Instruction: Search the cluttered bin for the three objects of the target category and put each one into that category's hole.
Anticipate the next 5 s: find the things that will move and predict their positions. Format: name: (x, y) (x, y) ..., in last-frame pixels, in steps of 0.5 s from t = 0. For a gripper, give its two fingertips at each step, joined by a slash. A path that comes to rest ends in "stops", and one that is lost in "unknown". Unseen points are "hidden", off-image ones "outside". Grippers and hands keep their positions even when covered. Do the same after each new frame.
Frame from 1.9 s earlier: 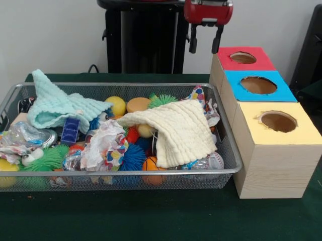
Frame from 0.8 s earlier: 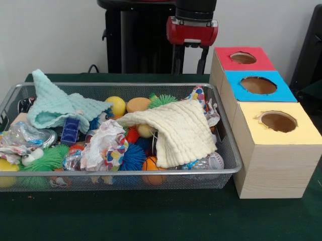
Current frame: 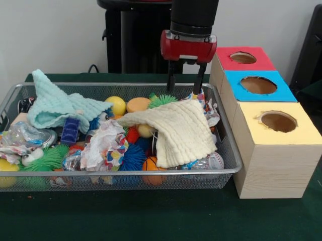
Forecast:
white and polka-dot crumpled wrapper: (105, 146) (105, 146) (105, 146) (103, 151) (109, 150) (123, 139) (120, 140) (111, 141) (104, 141) (102, 142) (99, 142)
gripper: (190, 93)/(171, 92) (170, 107)/(150, 106) (132, 125)/(111, 123) (114, 147)/(93, 144) (129, 150)/(109, 149) (152, 122)/(133, 122) (158, 120)/(138, 121) (157, 123)/(137, 124) (155, 136)/(135, 136) (151, 144)/(132, 144) (148, 143)/(129, 143)

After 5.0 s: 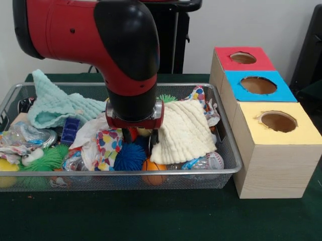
yellow plush duck: (145, 129) (145, 127) (148, 126) (150, 126) (150, 125) (154, 110) (160, 63) (154, 36) (146, 52) (146, 89) (164, 98)
cream cloth: (178, 130) (177, 128) (176, 124) (175, 122) (175, 122) (172, 111) (164, 76) (155, 50) (147, 68) (149, 106) (159, 113)
polka-dot crumpled wrapper: (200, 106) (200, 106) (200, 106) (200, 106) (200, 106) (198, 105) (189, 96) (171, 86) (153, 95) (141, 114) (130, 117)
gripper: (148, 143)/(129, 143) (151, 138)/(132, 138) (155, 130)/(137, 130) (158, 130)/(141, 130) (152, 131)/(148, 131) (155, 113)/(151, 113) (163, 56)/(159, 56) (156, 30)/(152, 30) (141, 54)/(136, 53) (147, 85)/(142, 84) (166, 96)/(162, 95)

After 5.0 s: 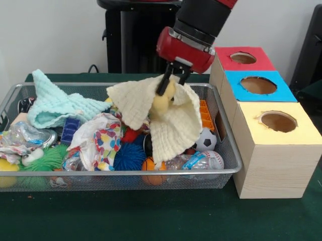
yellow plush duck: (164, 98) (171, 112) (159, 112) (144, 110) (147, 108) (147, 108) (157, 108) (167, 108) (173, 105) (183, 94) (199, 65)
cream cloth: (159, 113) (166, 122) (164, 124) (169, 128) (169, 128) (169, 128) (172, 128) (174, 129) (175, 128) (173, 126) (172, 126)
gripper: (166, 96)/(162, 95) (175, 109)/(171, 107) (167, 109)/(158, 104) (151, 102)/(135, 92) (129, 86)/(114, 75) (136, 105)/(120, 96) (156, 115)/(140, 109) (170, 108)/(157, 103) (167, 100)/(167, 100) (173, 93)/(173, 93) (192, 58)/(192, 58)

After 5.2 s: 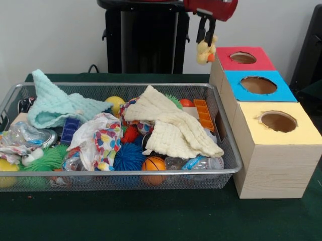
yellow plush duck: (206, 50) (222, 36) (236, 32) (247, 31) (247, 36) (245, 39) (245, 40) (244, 42) stops
gripper: (199, 46)/(199, 46) (215, 28)/(215, 28) (231, 25)/(231, 25) (245, 24)/(245, 24) (242, 30)/(242, 30) (240, 32)/(240, 32) (240, 33)/(240, 33) (240, 37)/(240, 37) stops

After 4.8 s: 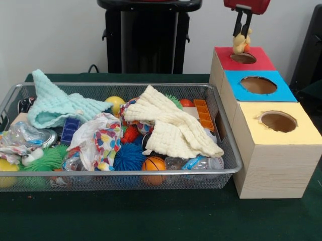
yellow plush duck: (242, 42) (243, 44) (242, 49) hidden hidden hidden hidden hidden hidden hidden hidden
gripper: (236, 36)/(236, 36) (238, 37)/(238, 37) (237, 41)/(237, 41) (244, 44)/(227, 41) (242, 43)/(225, 39) (240, 39)/(223, 35) (217, 44)/(199, 39) (199, 51)/(180, 46) (189, 56)/(170, 52) (168, 63)/(149, 59) (132, 71)/(114, 67)

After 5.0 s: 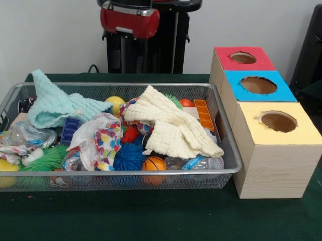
polka-dot crumpled wrapper: (135, 116) (135, 116) (135, 116) (135, 116) (135, 116) (135, 116) (135, 116) (135, 116) (137, 116) (141, 117) (142, 117)
mint green cloth: (62, 105) (62, 105) (62, 105) (62, 105) (62, 106) (63, 107) (68, 111) (76, 110) (80, 108) (81, 104) (99, 95)
dark blue plastic block: (70, 131) (70, 131) (70, 131) (70, 131) (70, 131) (71, 131) (72, 133) (75, 134) (78, 134) hidden (116, 119)
gripper: (133, 71)/(114, 67) (104, 80)/(87, 76) (91, 86)/(73, 82) (74, 95)/(55, 91) (46, 100)/(27, 96) (37, 112)/(18, 108) (44, 121)/(27, 119) (61, 127)/(61, 127) (74, 126)/(74, 126) (96, 114)/(96, 114) (127, 100)/(127, 100)

